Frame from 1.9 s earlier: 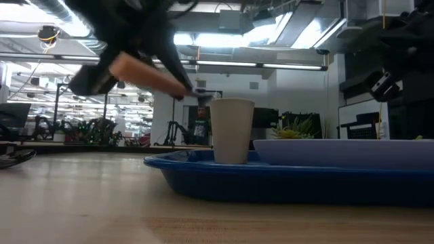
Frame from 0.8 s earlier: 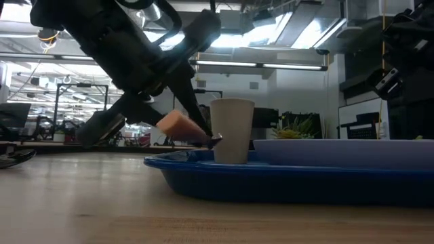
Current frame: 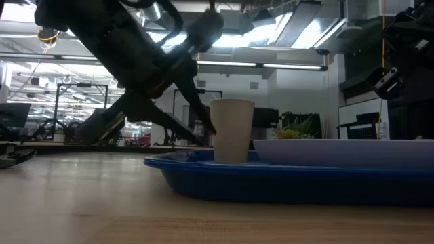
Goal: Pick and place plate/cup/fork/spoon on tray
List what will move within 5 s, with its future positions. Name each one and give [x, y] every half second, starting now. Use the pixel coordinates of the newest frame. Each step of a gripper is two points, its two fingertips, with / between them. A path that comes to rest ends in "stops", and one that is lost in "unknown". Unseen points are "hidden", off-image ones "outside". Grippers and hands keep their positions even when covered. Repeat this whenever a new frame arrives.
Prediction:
left gripper: [215, 134]/[203, 145] [225, 73]/[207, 87] outside outside outside outside outside outside outside outside outside

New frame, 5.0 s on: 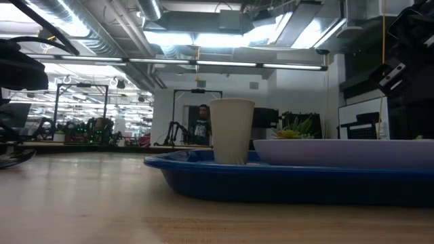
metal spoon: [12, 160] [33, 118] [195, 94] [218, 156] [201, 160] [206, 162] [210, 162] stops
left gripper: outside [54, 123]/[47, 124] [204, 96]/[197, 100] [221, 157]/[214, 160] [202, 160]/[195, 162] [209, 159]/[201, 162] [226, 153]/[216, 160] [254, 28]/[229, 31] outside [142, 32]/[137, 36] [131, 50]/[127, 55]
right gripper: [387, 29]/[389, 35] [387, 29]/[389, 35] [387, 29]/[389, 35] [387, 29]/[389, 34] [388, 28]/[390, 34] [388, 28]/[390, 34] [388, 28]/[390, 34] [389, 27]/[391, 33] [342, 46]/[345, 52] [343, 51]/[346, 57] [351, 53]/[354, 58]

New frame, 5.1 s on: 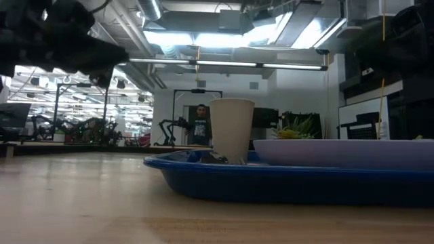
left gripper: [129, 55]/[125, 60] [125, 67]/[121, 72] [122, 89]/[119, 93] [119, 97]/[116, 101] [115, 90]/[112, 94] [111, 79]/[108, 83] [107, 68]/[104, 73] [114, 63]/[111, 67] stops
right gripper: [353, 53]/[356, 58] [354, 52]/[357, 58] [354, 52]/[357, 58] [354, 52]/[357, 58] [352, 51]/[356, 56] [350, 49]/[354, 55] [349, 47]/[352, 53] [346, 47]/[350, 53] [346, 47]/[349, 53] [340, 47]/[343, 52] [338, 47]/[341, 52]

